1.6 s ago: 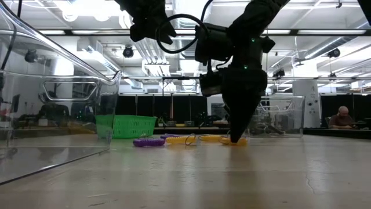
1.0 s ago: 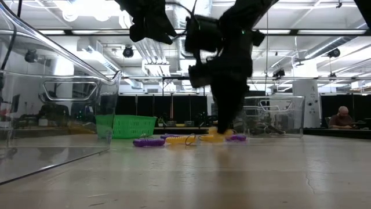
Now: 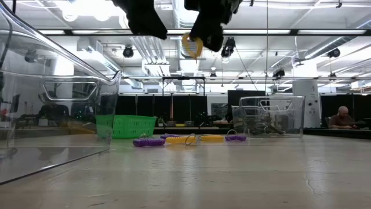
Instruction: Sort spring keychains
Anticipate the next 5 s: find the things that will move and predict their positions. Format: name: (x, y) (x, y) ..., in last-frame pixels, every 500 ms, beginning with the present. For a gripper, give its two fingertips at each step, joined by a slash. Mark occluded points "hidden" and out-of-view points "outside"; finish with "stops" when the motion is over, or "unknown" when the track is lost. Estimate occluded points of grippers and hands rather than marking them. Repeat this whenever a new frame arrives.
yellow spring keychain: (192, 45) (188, 21) (185, 2) hidden hidden (168, 1) hidden (131, 0) hidden (57, 8) (35, 49)
robot's left gripper: (164, 35)/(165, 30) (169, 16)/(169, 8) outside outside outside outside outside outside outside outside (47, 56)/(47, 56)
robot's right gripper: (192, 36)/(192, 36) outside outside outside outside outside outside outside/(173, 3) outside/(175, 5) (190, 0)/(187, 19) (197, 6)/(193, 24)

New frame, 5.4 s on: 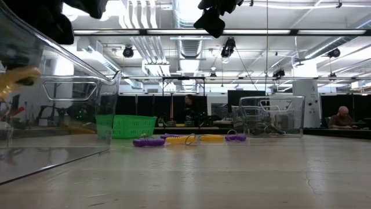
yellow spring keychain: (13, 80) (24, 153) stops
robot's left gripper: (25, 86)/(25, 85) (25, 87)/(19, 83) (76, 49)/(78, 43) outside outside stops
robot's right gripper: (199, 8)/(195, 25) (202, 10)/(198, 27) (200, 11)/(198, 29) (199, 40)/(201, 53) (201, 74)/(201, 82) (208, 100)/(207, 104) (211, 118)/(210, 120) (207, 140)/(207, 140) (204, 140)/(205, 140) (197, 114)/(197, 114) (200, 109)/(200, 111)

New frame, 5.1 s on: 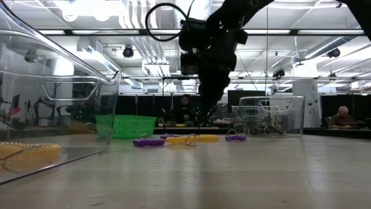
yellow spring keychain: (206, 138) (206, 138) (207, 130) (193, 87) (180, 19) hidden hidden hidden hidden hidden hidden
robot's right gripper: (203, 114)/(202, 117) (209, 141)/(208, 141) (210, 142)/(210, 142) (187, 82)/(187, 82) outside outside outside outside outside outside outside

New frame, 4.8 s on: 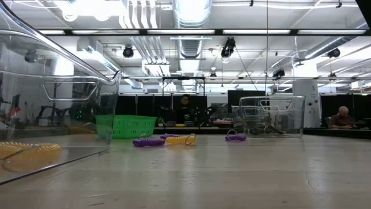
yellow spring keychain: hidden hidden hidden hidden hidden hidden hidden hidden hidden (28, 40) (11, 104)
robot's left gripper: outside outside outside outside outside outside outside outside (80, 3)/(80, 2) (46, 67)/(45, 66) (9, 108)/(6, 105)
robot's right gripper: outside outside outside outside outside outside outside outside outside outside outside/(164, 1)

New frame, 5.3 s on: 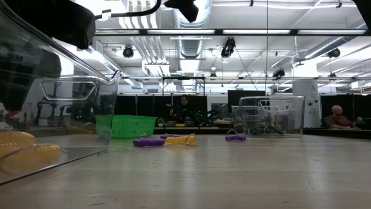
yellow spring keychain: (180, 140) (180, 140) (180, 140) (180, 140) (180, 140) (180, 140) (180, 140) (183, 140) (187, 135) (181, 103) (165, 44)
robot's left gripper: (9, 106)/outside (62, 58)/(58, 42) (119, 3)/outside outside outside outside outside outside outside outside outside
robot's right gripper: outside/(164, 2) (172, 7)/(172, 24) (174, 52)/(178, 67) (179, 78)/(187, 89) (191, 96)/(198, 106) (187, 103)/(194, 112) (196, 102)/(188, 106) (192, 143)/(185, 141) (194, 154)/(192, 153) (192, 117)/(191, 117) (161, 23)/(161, 23)

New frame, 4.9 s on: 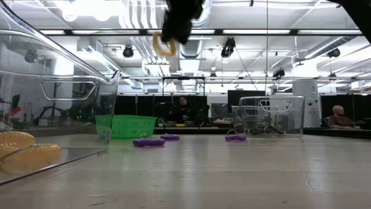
yellow spring keychain: (165, 44) hidden hidden hidden hidden hidden hidden hidden hidden (51, 4) (21, 39)
robot's left gripper: outside outside outside outside outside outside outside outside outside outside (18, 51)/(16, 49)
robot's right gripper: (167, 43)/(167, 43) outside outside outside outside outside outside outside outside outside outside/(168, 14)

